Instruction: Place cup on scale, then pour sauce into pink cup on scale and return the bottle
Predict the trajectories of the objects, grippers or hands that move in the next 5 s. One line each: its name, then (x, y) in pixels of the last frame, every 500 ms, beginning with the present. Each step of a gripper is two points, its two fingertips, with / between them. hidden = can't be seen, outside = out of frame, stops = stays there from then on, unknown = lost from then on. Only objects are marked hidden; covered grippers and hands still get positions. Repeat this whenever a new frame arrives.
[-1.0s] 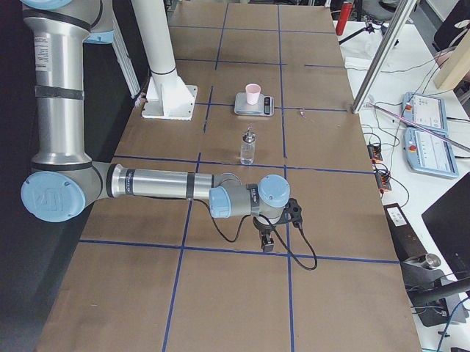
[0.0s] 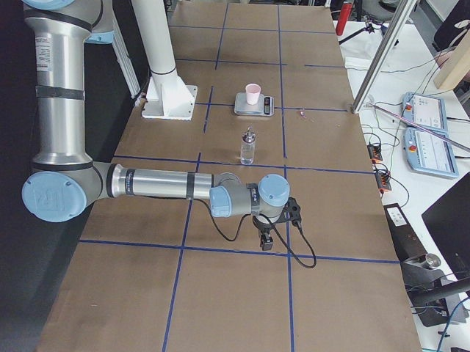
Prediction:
robot's right gripper: (257, 221)/(263, 245) (258, 220)/(263, 244) (259, 220)/(264, 243) (259, 220)/(264, 243) (258, 220)/(264, 244) (259, 220)/(264, 243) (258, 219)/(264, 243) (258, 218)/(264, 242) (259, 212)/(264, 235) (262, 214)/(268, 238) (261, 217)/(267, 240)

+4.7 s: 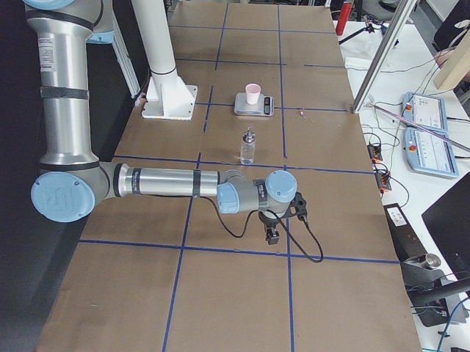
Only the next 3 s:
robot's right gripper: (262, 215)/(268, 238) (261, 219)/(266, 243) (257, 226)/(262, 250) (254, 227)/(259, 251) (254, 226)/(259, 250) (254, 226)/(259, 250) (255, 222)/(260, 246)

